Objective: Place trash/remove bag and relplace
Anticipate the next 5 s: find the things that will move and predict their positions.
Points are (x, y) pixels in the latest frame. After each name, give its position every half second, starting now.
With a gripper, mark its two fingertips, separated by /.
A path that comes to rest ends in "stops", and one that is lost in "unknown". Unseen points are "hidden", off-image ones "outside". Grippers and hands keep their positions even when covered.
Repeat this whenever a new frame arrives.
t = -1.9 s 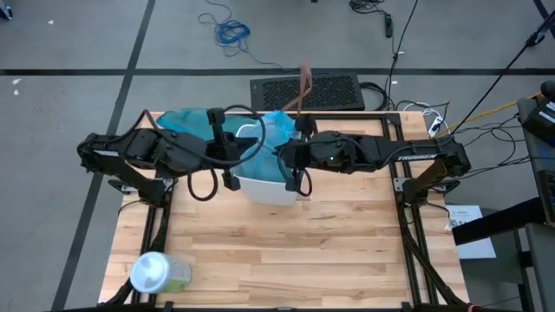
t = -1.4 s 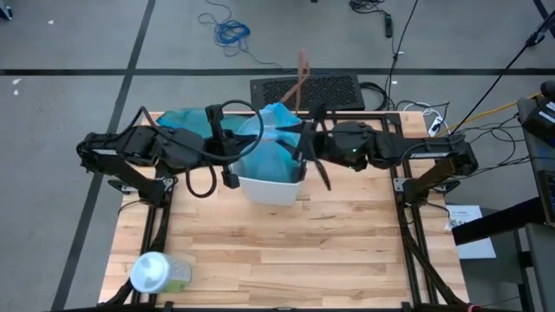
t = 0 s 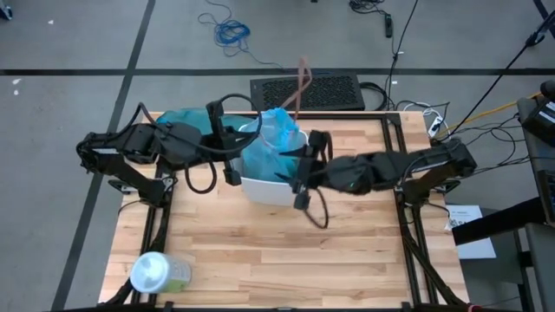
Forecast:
robot's left gripper: (259, 134)/(259, 134) (258, 132)/(258, 132) (260, 134)/(260, 134) (253, 124)/(253, 124) (235, 104)/(235, 104) (230, 105)/(230, 105) (253, 111)/(258, 125) (270, 99)/(275, 114) (285, 102)/(285, 103) (269, 80)/(269, 80) (258, 69)/(258, 69)
robot's right gripper: (276, 172)/(280, 154) (270, 162)/(283, 151) (254, 135)/(267, 125) (256, 140)/(256, 140) (260, 148)/(260, 148) (260, 149)/(260, 149) (261, 148)/(261, 148) (259, 149)/(259, 149) (259, 151)/(259, 151) (261, 148)/(261, 148) (261, 146)/(261, 146)

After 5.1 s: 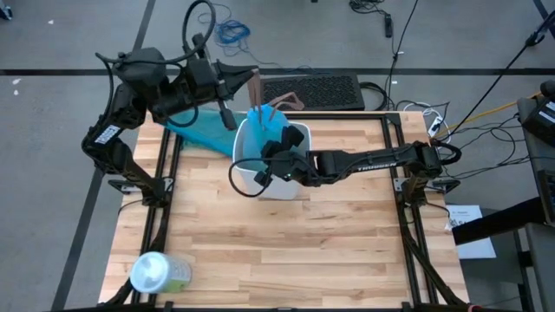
blue trash bag with pink drawstrings: (268, 141) (269, 141) (269, 140) (269, 139) (268, 137) (273, 126) (285, 108) (303, 91) (346, 68) (370, 66) (345, 83)
robot's left gripper: (256, 68)/(256, 68) (251, 64)/(252, 66) (252, 69)/(252, 71) (252, 70)/(253, 72) (254, 76)/(254, 78) (232, 75)/(232, 77) (234, 84)/(235, 86) (236, 81)/(239, 94) (230, 73)/(235, 86) (231, 76)/(235, 89) (229, 78)/(234, 91)
robot's right gripper: (261, 146)/(261, 146) (256, 153)/(259, 148) (261, 160)/(274, 142) (258, 127)/(274, 112) (256, 111)/(256, 110) (271, 92)/(271, 92) (309, 58)/(309, 58) (329, 37)/(329, 37) outside (367, 9)/(367, 9) (374, 36)/(374, 36)

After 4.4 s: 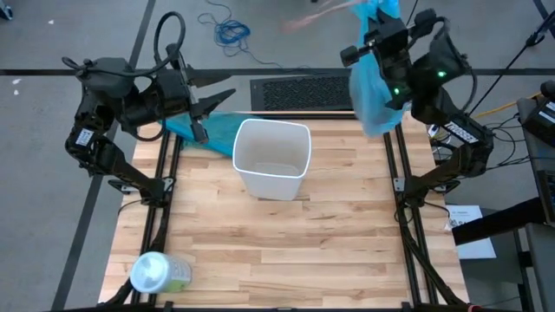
blue trash bag with pink drawstrings: (378, 63) (338, 76) (374, 109) (379, 120) (369, 133) (364, 143) stops
robot's left gripper: (231, 76)/(235, 89) (231, 79)/(235, 91) (229, 77)/(233, 90) (229, 77)/(233, 90) (229, 77)/(233, 89) (229, 79)/(233, 91) (234, 89)/(237, 101) (224, 103)/(228, 113) (222, 121)/(226, 130) (225, 117)/(225, 117) (240, 113)/(240, 113)
robot's right gripper: (368, 5)/(368, 5) (367, 31)/(367, 31) (377, 73)/(377, 73) (373, 83)/(373, 83) (375, 92)/(375, 92) (376, 116)/(376, 116) (371, 126)/(371, 126) (360, 120)/(363, 120) (356, 111)/(368, 108) (336, 116)/(343, 110) (314, 111)/(315, 111)

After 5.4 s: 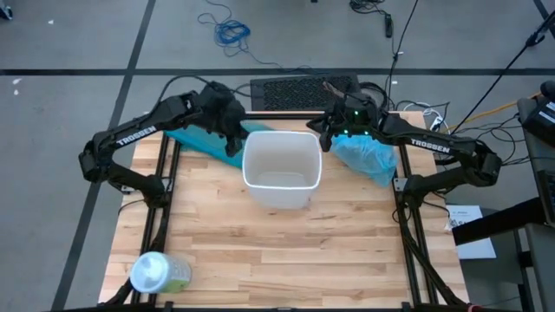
teal trash bag with blue rim: (220, 138) (228, 141) (230, 141) (230, 141) (230, 141) (230, 141) (229, 141) (229, 139) (235, 130) (239, 100) (240, 81)
white plastic bin: (282, 168) (282, 194) (280, 208) stops
robot's left gripper: (250, 136)/(250, 136) (254, 166)/(254, 166) (229, 150)/(229, 150) (217, 158)/(217, 158) (223, 158)/(223, 159) (225, 157)/(225, 163) (224, 158)/(224, 161) (225, 143)/(225, 143) (225, 102)/(225, 102) (212, 63)/(212, 63) (206, 46)/(206, 46)
robot's right gripper: (306, 124)/(306, 124) (303, 161)/(303, 161) (308, 151)/(308, 151) (310, 152)/(310, 152) (310, 152)/(310, 152) (310, 152)/(310, 152) (310, 153)/(310, 153) (310, 153)/(310, 153) (309, 151)/(309, 151) (304, 142)/(304, 141) (299, 143)/(300, 138)

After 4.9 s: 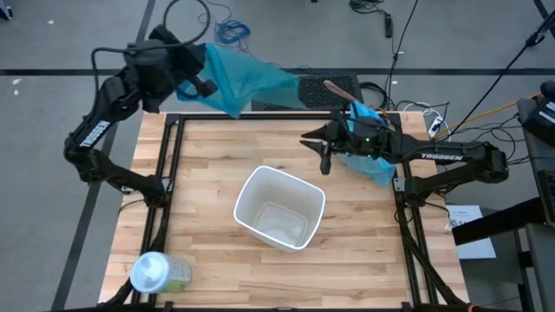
teal trash bag with blue rim: (239, 81) (244, 81) (248, 81) (257, 78) (267, 79) (263, 77) (256, 74) (271, 87) (286, 100) (296, 115) (293, 134)
robot's left gripper: (205, 46)/(205, 46) (216, 47)/(216, 47) (218, 30)/(218, 30) (232, 42)/(232, 42) (237, 32)/(237, 32) (243, 33)/(243, 33) (243, 33)/(243, 33) (220, 35)/(220, 35) (224, 60)/(224, 60) (223, 105)/(223, 105) (212, 124)/(212, 124)
robot's right gripper: (300, 141)/(301, 136) (296, 151)/(297, 141) (297, 148)/(300, 138) (310, 94)/(316, 86) (273, 132)/(281, 119) (255, 114)/(271, 103) (258, 94)/(261, 92) (292, 98)/(292, 98) (334, 87)/(334, 87) (329, 110)/(329, 110) (346, 110)/(346, 110)

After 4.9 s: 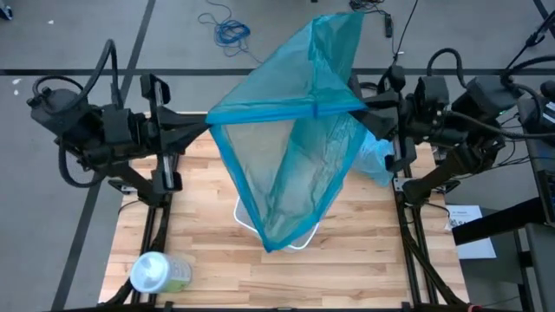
teal trash bag with blue rim: (292, 130) (297, 149) (289, 173) (283, 185) (275, 180) (270, 189) (269, 188) (267, 188) (268, 187) (263, 188) (263, 188)
robot's left gripper: (213, 121)/(213, 121) (222, 159)/(222, 159) (206, 175)/(206, 175) (195, 168)/(195, 168) (204, 157)/(204, 157) (215, 170)/(215, 170) (218, 175)/(218, 175) (221, 171)/(221, 171) (222, 171)/(222, 171) (223, 167)/(223, 167) (225, 165)/(225, 165)
robot's right gripper: (347, 106)/(347, 106) (330, 147)/(330, 147) (339, 168)/(339, 168) (344, 164)/(344, 164) (321, 157)/(321, 157) (308, 178)/(308, 178) (307, 189)/(308, 182) (310, 196)/(313, 167) (327, 202)/(330, 175) (313, 235)/(308, 224) (289, 197)/(284, 190)

